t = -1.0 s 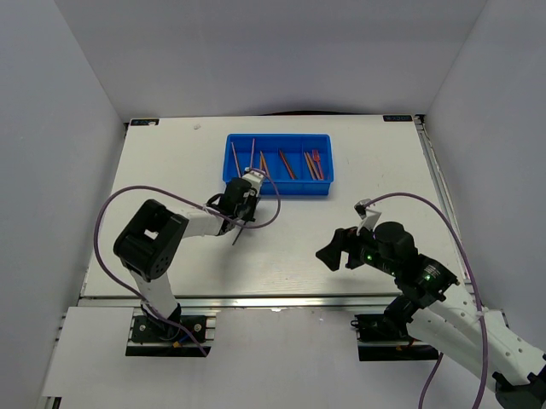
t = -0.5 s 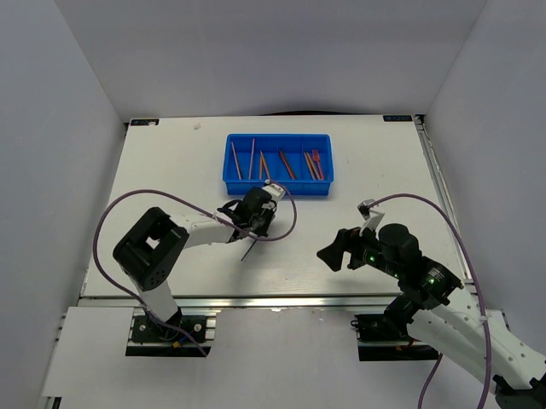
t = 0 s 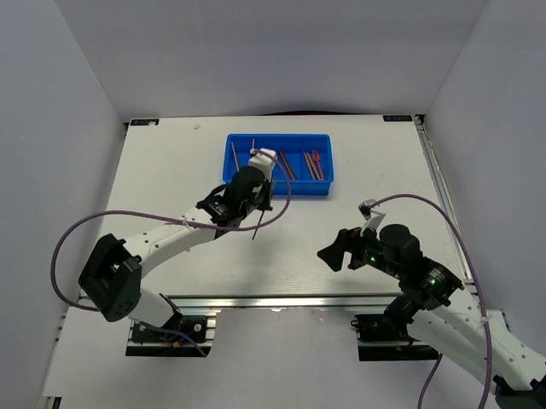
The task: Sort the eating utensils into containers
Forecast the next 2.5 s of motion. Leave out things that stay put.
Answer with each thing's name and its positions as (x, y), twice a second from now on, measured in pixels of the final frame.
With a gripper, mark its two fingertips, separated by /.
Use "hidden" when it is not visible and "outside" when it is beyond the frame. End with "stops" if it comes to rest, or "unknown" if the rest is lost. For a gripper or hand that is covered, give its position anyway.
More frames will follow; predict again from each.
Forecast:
dark blue chopstick: (264, 212) hidden (238, 161) stops
robot's left gripper: (269, 192)/(271, 192) (235, 116)/(236, 116) (236, 129)/(237, 129) (230, 140)/(241, 138) (176, 144)/(206, 131) (138, 215)/(168, 201)
robot's right gripper: (318, 252)/(339, 245) (317, 252)/(338, 245) (316, 254)/(337, 247) (316, 254)/(337, 247) (332, 234)/(358, 230) (359, 222)/(389, 221)

